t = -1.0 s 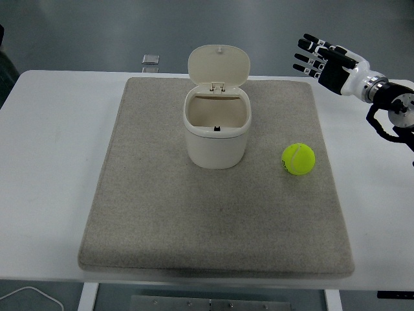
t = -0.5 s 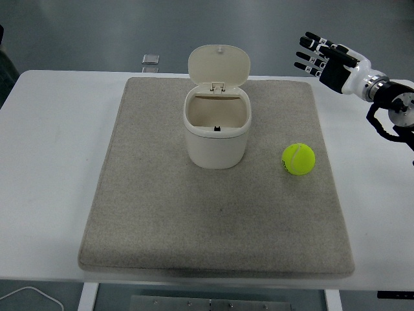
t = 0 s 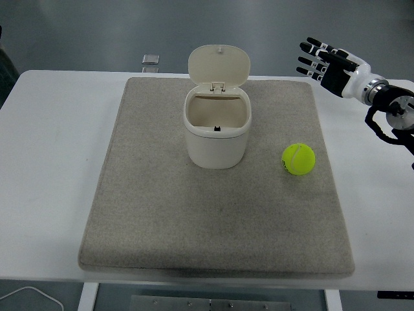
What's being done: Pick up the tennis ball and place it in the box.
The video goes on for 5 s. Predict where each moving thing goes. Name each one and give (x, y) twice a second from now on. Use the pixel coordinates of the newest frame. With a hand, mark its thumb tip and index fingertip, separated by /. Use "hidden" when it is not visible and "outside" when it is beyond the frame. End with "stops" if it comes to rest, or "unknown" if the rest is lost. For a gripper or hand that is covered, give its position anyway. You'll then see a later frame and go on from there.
yellow tennis ball: (298, 159) (298, 159) (298, 159) (298, 159) (298, 159) (298, 159) (298, 159) (298, 159) (299, 160) (300, 139) (290, 119)
black and white robot hand: (319, 54)/(308, 39) (322, 50)/(310, 34) (333, 58)/(320, 32) (330, 85)/(321, 47) (321, 129)/(303, 84) (315, 159)/(291, 117) (310, 172)/(286, 131) (305, 176)/(280, 138) (302, 177)/(281, 149) (304, 157)/(281, 129) (294, 137)/(268, 108)

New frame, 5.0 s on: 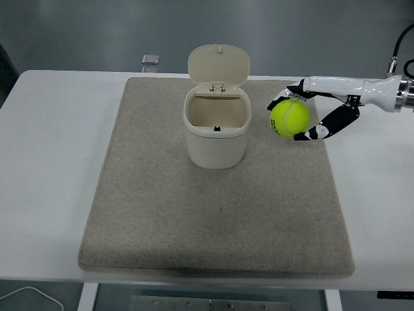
yellow tennis ball: (290, 119) (247, 105) (229, 98) (228, 97) (228, 102) (228, 113) (229, 125) stops
black and white robot hand: (294, 137)/(268, 108) (252, 125)/(225, 94) (233, 117)/(207, 88) (232, 117)/(206, 87) (232, 121)/(207, 90) (235, 124)/(205, 90) (253, 121)/(223, 83) (281, 101)/(262, 67) (301, 76)/(291, 49) (320, 60)/(310, 38) (324, 59)/(319, 40)

